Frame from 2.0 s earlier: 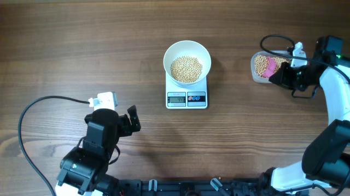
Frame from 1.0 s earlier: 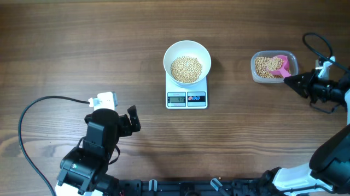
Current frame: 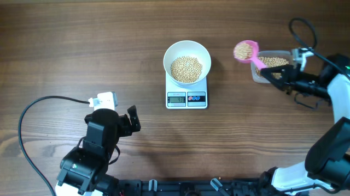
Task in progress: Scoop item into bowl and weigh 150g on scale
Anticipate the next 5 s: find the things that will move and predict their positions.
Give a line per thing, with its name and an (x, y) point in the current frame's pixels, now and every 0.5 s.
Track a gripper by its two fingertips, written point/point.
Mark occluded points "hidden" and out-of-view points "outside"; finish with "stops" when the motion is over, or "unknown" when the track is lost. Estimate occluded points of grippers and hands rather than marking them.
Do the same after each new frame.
pink plastic scoop: (249, 54) (208, 53) (190, 58) (200, 46) (196, 46) (246, 53) (295, 60) (290, 63) (284, 65) (279, 66) (274, 67)
robot's right gripper: (260, 71)/(260, 72) (221, 68)/(221, 68) (201, 73)/(202, 72) (212, 64)/(212, 64) (210, 65)/(210, 65) (260, 60)/(260, 60) (296, 77)/(297, 77) (290, 80)/(291, 80) (284, 84)/(284, 84) (272, 84)/(272, 84) (270, 81)/(270, 81)

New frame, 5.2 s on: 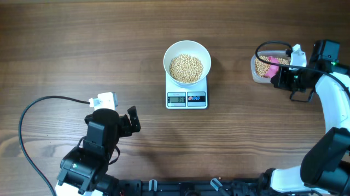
pink plastic scoop: (272, 68) (270, 67) (269, 66) (272, 66) (273, 68) (267, 66) (256, 58) (242, 53) (220, 54) (198, 55) (198, 54)
robot's right gripper: (272, 80)/(272, 80) (268, 81)/(268, 81) (274, 80)/(274, 80) (282, 79)/(283, 80) (281, 84)/(281, 85) (280, 82)/(280, 82) (279, 77)/(279, 77) (249, 71)/(249, 71) (219, 68)/(220, 68) (208, 70)/(208, 70) (210, 70)/(210, 70)

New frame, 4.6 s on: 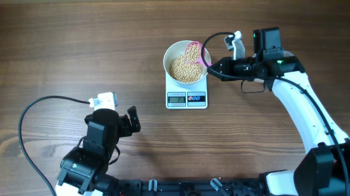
pink plastic scoop: (197, 55) (198, 54) (199, 53) (200, 52) (198, 52) (199, 52) (232, 51) (265, 51) (289, 53) (282, 60) (276, 65)
robot's right gripper: (209, 70)/(209, 70) (208, 72)/(208, 71) (212, 71)/(212, 70) (213, 68)/(213, 67) (213, 68)/(213, 67) (206, 65)/(206, 65) (200, 63)/(200, 63) (262, 44)/(263, 44) (292, 73)/(292, 73) (287, 75)/(288, 75) (276, 82)/(276, 82)

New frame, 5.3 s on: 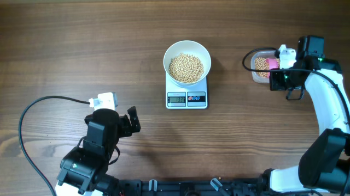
pink plastic scoop: (272, 68) (272, 66) (280, 62) (259, 59) (217, 56) (195, 51) (195, 51) (197, 53) (199, 51) (201, 48) (205, 45)
robot's right gripper: (273, 83)/(273, 83) (276, 81)/(276, 81) (288, 82)/(288, 82) (286, 74)/(286, 74) (233, 73)/(233, 73) (207, 68)/(207, 68) (208, 68)/(208, 67) (212, 70)/(213, 70) (214, 67)/(214, 67) (212, 68)/(212, 68) (210, 68)/(210, 68)

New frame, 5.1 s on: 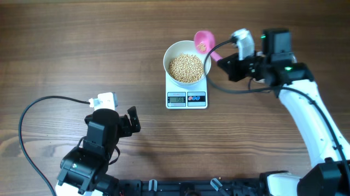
pink plastic scoop: (207, 45) (249, 45) (291, 61) (266, 46) (241, 31) (206, 34) (179, 53) (183, 58) (188, 62) (192, 59) (197, 48)
robot's right gripper: (220, 62)/(220, 62) (270, 50)/(270, 51) (293, 78)/(293, 78) (290, 77)/(291, 77) (254, 44)/(255, 44) (217, 56)/(217, 56) (200, 59)/(201, 59) (210, 69)/(211, 69) (204, 78)/(204, 78) (197, 77)/(197, 77) (208, 63)/(209, 63)

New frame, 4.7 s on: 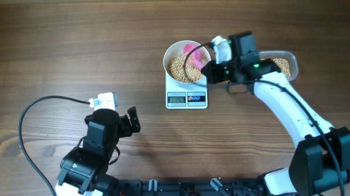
pink plastic scoop: (194, 56) (200, 44) (244, 28) (273, 19) (281, 29) (288, 52) (286, 58) (278, 53) (270, 48) (246, 48) (213, 50)
robot's right gripper: (203, 71)/(203, 71) (210, 59)/(211, 59) (247, 45)/(247, 45) (282, 40)/(282, 40) (281, 48)/(281, 48) (291, 71)/(291, 72) (291, 82)/(291, 82) (289, 83)/(289, 83) (285, 78)/(285, 78) (247, 36)/(247, 36) (202, 54)/(202, 54)

